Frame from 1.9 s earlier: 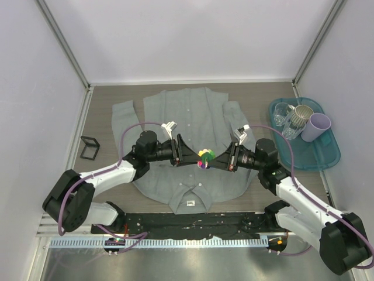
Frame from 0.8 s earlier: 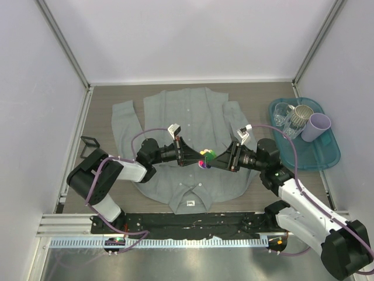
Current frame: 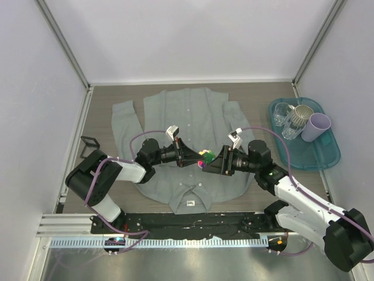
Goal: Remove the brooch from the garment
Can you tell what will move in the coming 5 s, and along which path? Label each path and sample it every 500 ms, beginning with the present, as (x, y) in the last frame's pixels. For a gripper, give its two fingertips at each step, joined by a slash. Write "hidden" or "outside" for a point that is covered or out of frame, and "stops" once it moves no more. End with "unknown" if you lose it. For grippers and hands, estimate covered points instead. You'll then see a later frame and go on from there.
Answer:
robot's left gripper: (204, 158)/(204, 158) (204, 158)/(204, 158) (204, 158)/(204, 158) (203, 159)/(203, 159) (202, 160)/(202, 160) (202, 161)/(202, 161) (202, 162)/(202, 161) (202, 162)/(204, 160) (201, 162)/(203, 159) (196, 161)/(198, 158) (198, 161)/(198, 160)
robot's right gripper: (203, 169)/(208, 170) (203, 168)/(208, 168) (203, 163)/(208, 164) (203, 161)/(209, 162) (205, 159)/(209, 159) (206, 159)/(208, 160) (205, 160)/(206, 161) (204, 159)/(205, 160) (205, 160)/(206, 160) stops

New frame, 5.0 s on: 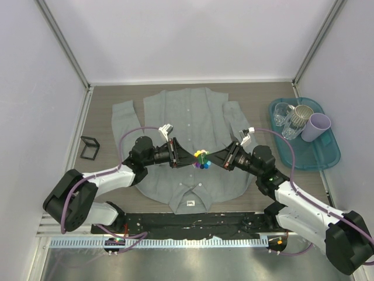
robot's left gripper: (198, 161)/(198, 160) (199, 161)/(199, 161) (200, 161)/(200, 161) (199, 162)/(200, 160) (202, 164)/(204, 161) (204, 163)/(205, 161) stops

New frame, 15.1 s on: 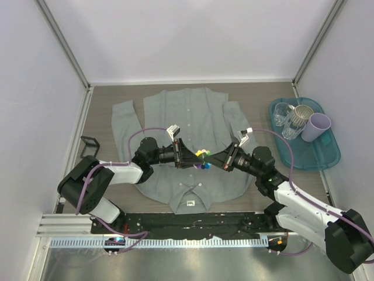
multicoloured flower brooch: (203, 159) (200, 160) (199, 161) (198, 162) (196, 161) (178, 157) (132, 150) (99, 155) hidden hidden hidden
robot's left gripper: (203, 163)/(203, 161) (203, 164)/(203, 162) (202, 164)/(203, 161) (195, 163)/(195, 161) (194, 162)/(194, 162) (180, 157)/(180, 157) (130, 149)/(130, 149) (92, 157)/(92, 157) (78, 153)/(78, 153) (80, 147)/(80, 147) (82, 148)/(82, 148)

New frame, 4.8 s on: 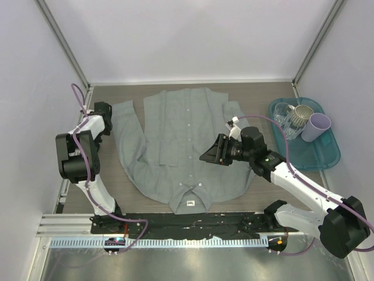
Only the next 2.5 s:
robot's left gripper: (82, 148)/(82, 148) (84, 148)/(84, 148) (84, 149)/(84, 149) (85, 148)/(87, 148) (87, 147)/(94, 147) (97, 145)/(106, 143)

